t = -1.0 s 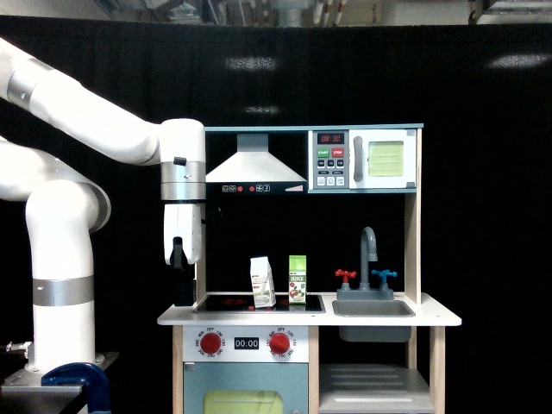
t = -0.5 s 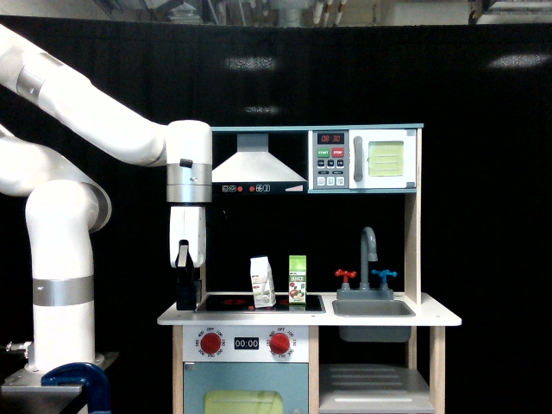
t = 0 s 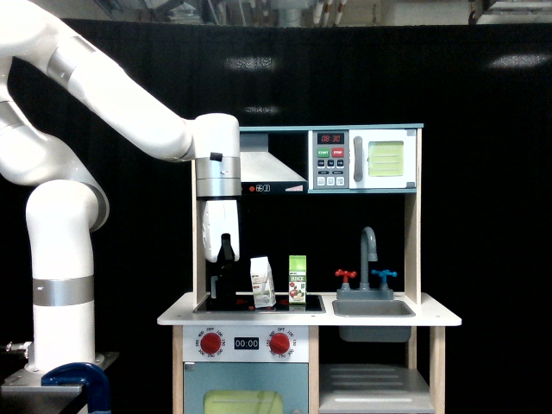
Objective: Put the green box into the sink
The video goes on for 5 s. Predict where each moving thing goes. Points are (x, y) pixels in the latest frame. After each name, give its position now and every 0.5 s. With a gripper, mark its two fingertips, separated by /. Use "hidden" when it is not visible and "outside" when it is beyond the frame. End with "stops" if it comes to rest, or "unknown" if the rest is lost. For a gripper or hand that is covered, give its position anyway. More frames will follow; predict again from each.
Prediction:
gripper: (217, 291)/(224, 299) (259, 270)/(293, 276) (271, 264)/(315, 267) (267, 263)/(311, 265) (268, 265)/(312, 266) (270, 264)/(313, 265) (274, 265)/(315, 266) (277, 266)/(316, 267) (277, 268)/(316, 270) (291, 275)/(301, 275) (299, 276)/(299, 276)

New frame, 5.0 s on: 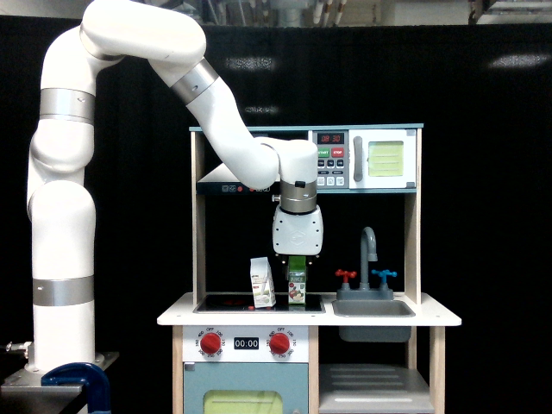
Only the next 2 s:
green juice box: (297, 279) (318, 274) (344, 278) (369, 282) (361, 316)
gripper: (299, 276)/(299, 276) (320, 274)/(320, 274) (354, 279)/(354, 279) (369, 279)/(369, 279) (349, 276)/(379, 277)

